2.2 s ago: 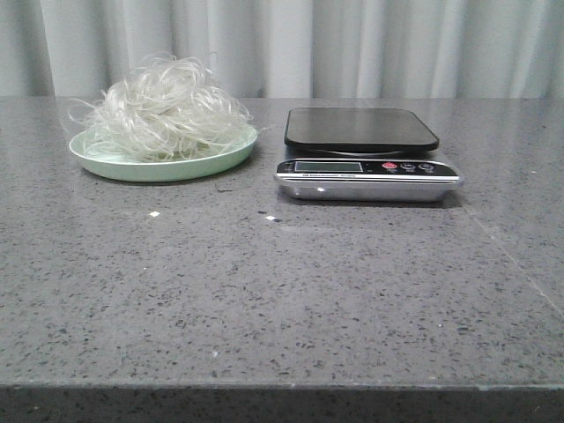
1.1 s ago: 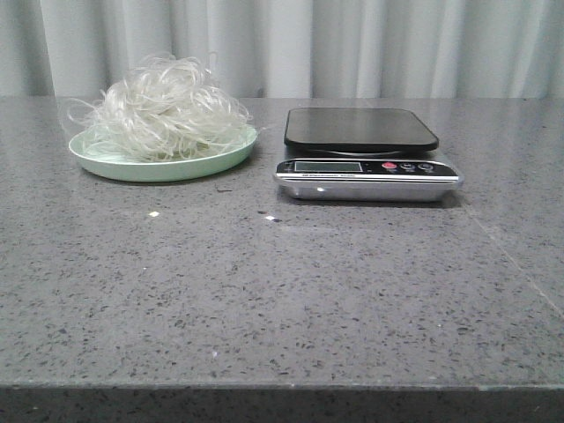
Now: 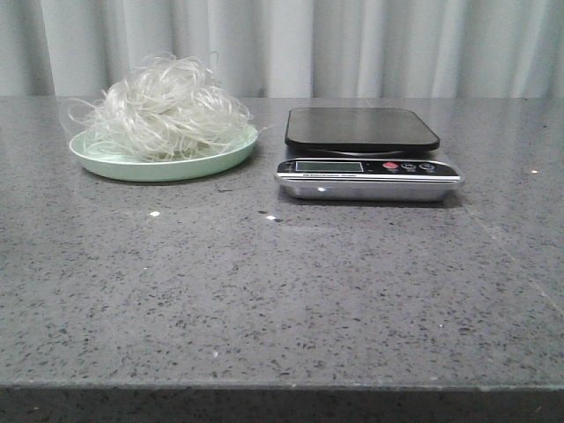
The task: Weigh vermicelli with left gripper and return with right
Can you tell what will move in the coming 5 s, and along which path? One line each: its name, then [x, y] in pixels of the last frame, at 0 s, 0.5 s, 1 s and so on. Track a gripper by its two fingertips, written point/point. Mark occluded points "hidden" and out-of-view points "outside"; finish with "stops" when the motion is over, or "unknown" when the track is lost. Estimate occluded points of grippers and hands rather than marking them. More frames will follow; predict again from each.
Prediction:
white vermicelli bundle: [166, 114] [166, 114] [166, 114] [168, 117] [170, 113] [203, 46] [282, 9] [346, 34] [359, 86] stops
left gripper: outside outside [120, 76]/[184, 72] [132, 91]/[186, 89] [147, 83]/[176, 82] outside outside outside [342, 42]/[363, 40] [316, 23]/[386, 13] outside

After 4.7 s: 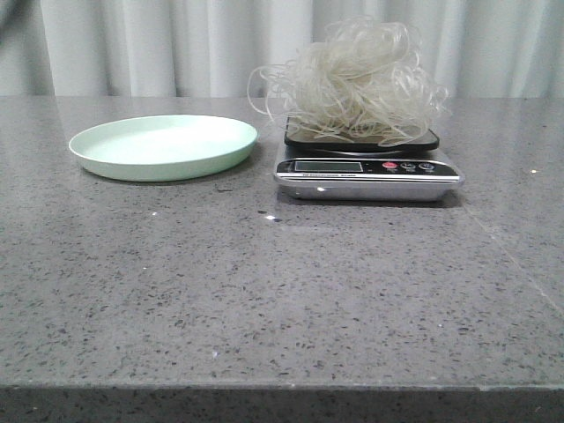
white vermicelli bundle: [359, 86] [359, 86] [359, 86] [359, 86] [359, 86] [358, 88] [358, 91] [357, 94] [358, 61] [235, 20] [181, 37]
right gripper: outside outside outside outside outside outside outside [342, 75]/[412, 86] [359, 27]/[384, 38] outside outside

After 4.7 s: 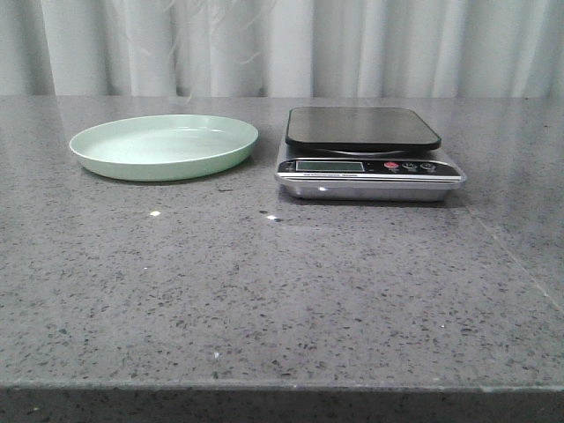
white vermicelli bundle: [189, 4] [177, 56] [164, 108] [167, 113] stops
right gripper: outside outside [133, 67]/[193, 72] [132, 0]/[199, 4] outside outside outside outside outside outside outside

